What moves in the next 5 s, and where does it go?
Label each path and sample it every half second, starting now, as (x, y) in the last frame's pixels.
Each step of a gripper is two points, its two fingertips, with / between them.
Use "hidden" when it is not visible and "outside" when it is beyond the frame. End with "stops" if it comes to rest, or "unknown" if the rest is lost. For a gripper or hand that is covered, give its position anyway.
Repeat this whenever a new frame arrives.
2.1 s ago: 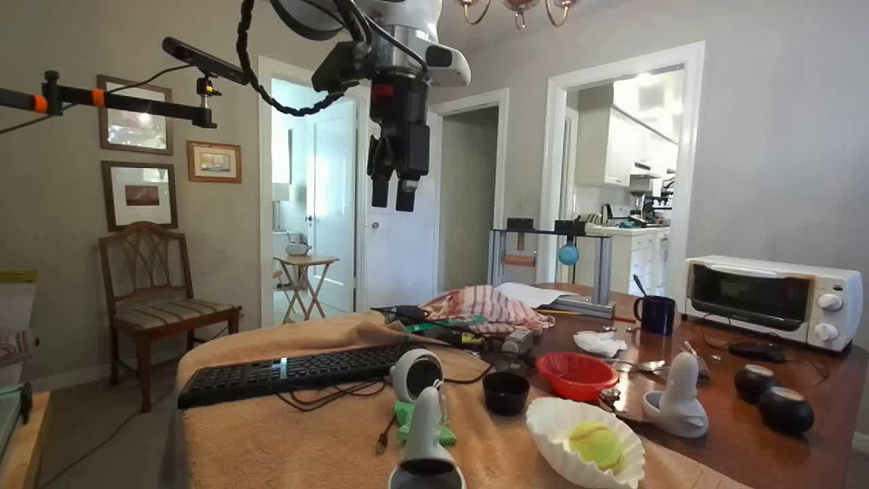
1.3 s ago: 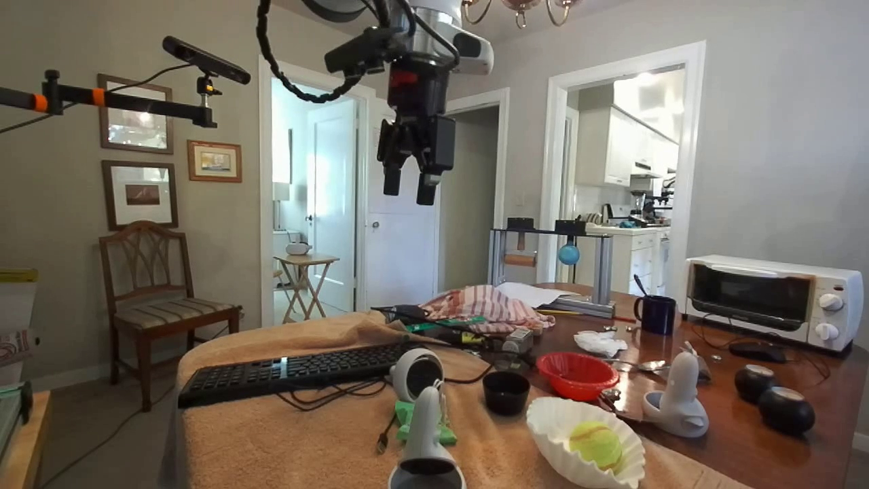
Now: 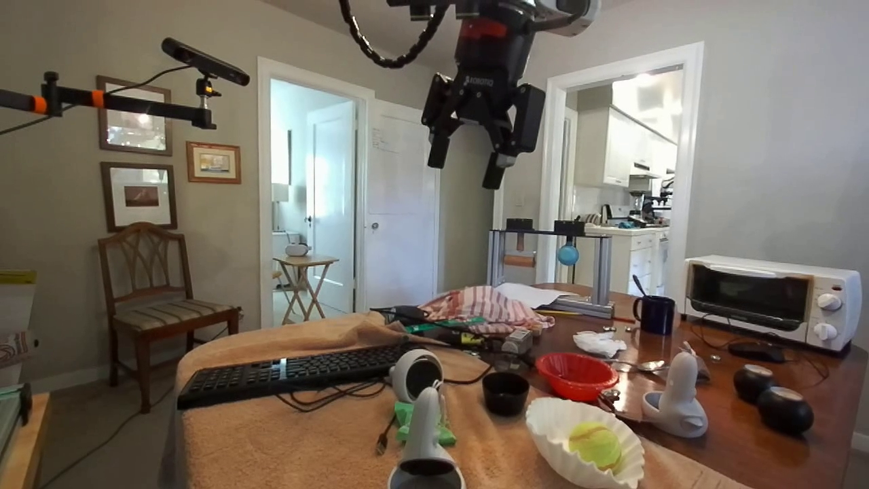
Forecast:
gripper: (490, 189)/(438, 169) (490, 189)/(438, 169) (547, 178)/(481, 159) (592, 178)/(524, 155) (594, 179)/(526, 156) (645, 127)/(566, 114) (646, 132)/(567, 118) (647, 131)/(568, 117) (648, 138)/(570, 125) (652, 225)/(583, 202) (653, 296)/(590, 264)

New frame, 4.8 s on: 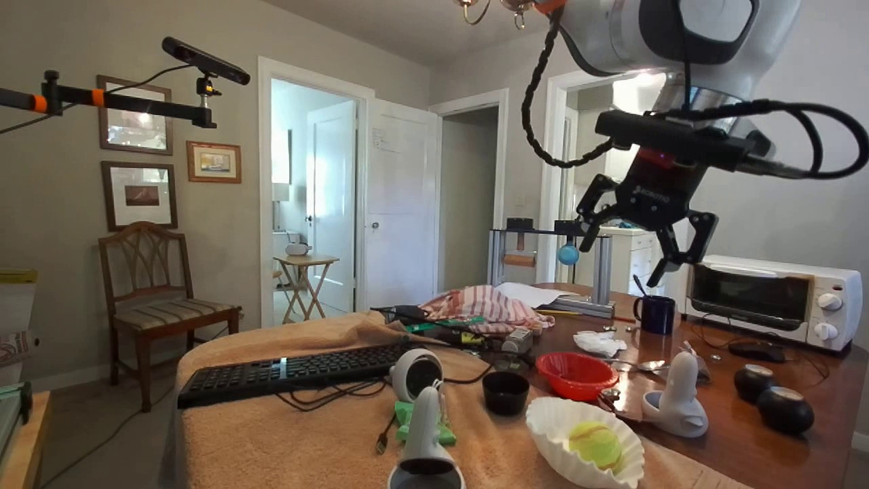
gripper: (650, 286)/(587, 254) (654, 293)/(592, 260) (610, 357)/(560, 315) (624, 387)/(580, 343) (622, 386)/(580, 343) (615, 399)/(579, 355) (608, 406)/(577, 362) (598, 403)/(578, 372) (592, 404)/(574, 375) (585, 396)/(580, 386) (583, 388)/(582, 386)

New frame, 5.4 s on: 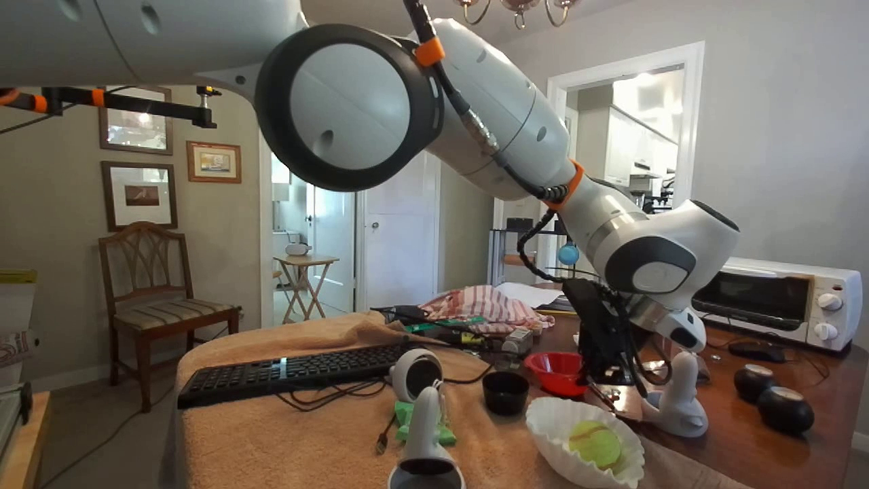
red plastic bowl: (562, 374) (561, 374) (570, 367) (577, 353) (579, 339) (580, 338) (588, 338) (584, 346) (575, 356) (571, 359) (566, 357)
gripper: (581, 386)/(580, 385) (579, 382)/(578, 381) (590, 375)/(589, 373) (597, 361)/(596, 360) (599, 346)/(598, 345) (600, 346)/(599, 345) (615, 347)/(614, 346) (621, 355)/(619, 354) (607, 366)/(606, 365) (601, 366)/(600, 364) (600, 363)/(599, 361)

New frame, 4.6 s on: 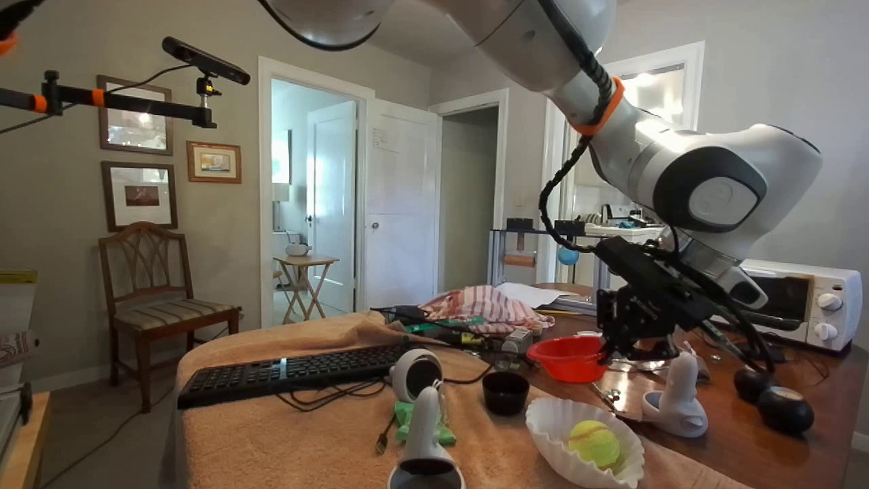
red plastic bowl: (570, 359) (565, 356) (557, 363) (549, 371) (538, 364) (536, 348) (543, 352) (540, 354) (536, 346) (536, 341) (533, 336)
gripper: (602, 365)/(601, 364) (597, 363)/(595, 361) (592, 368)/(590, 366) (585, 375)/(583, 373) (569, 366)/(567, 365) (566, 342)/(564, 342) (572, 348)/(570, 348) (565, 349)/(563, 348) (559, 339)/(557, 339) (561, 331)/(559, 331) (557, 327)/(555, 326)

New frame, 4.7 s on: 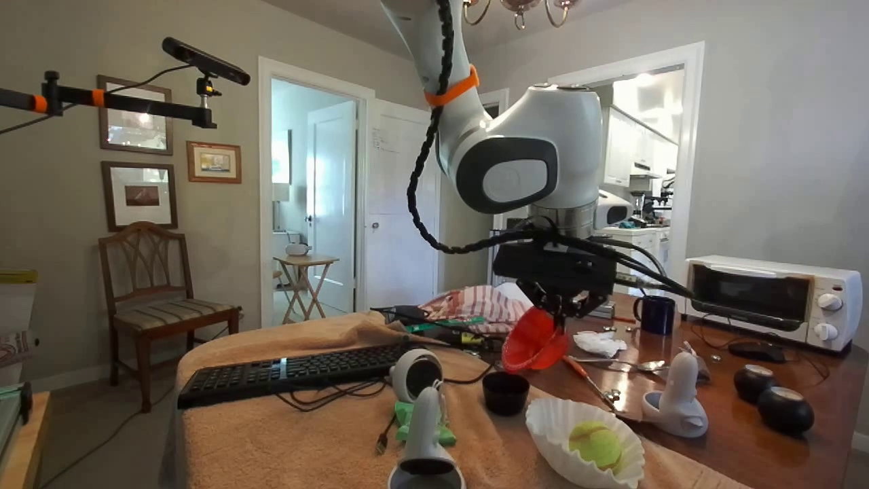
gripper: (561, 331)/(559, 330) (554, 323)/(552, 323) (552, 316)/(550, 316) (551, 326)/(549, 325) (549, 329)/(547, 329) (549, 329)/(547, 329) (553, 325)/(551, 325) (552, 322)/(550, 322) (550, 312)/(549, 312) (545, 313)/(543, 314) (541, 326)/(539, 326)

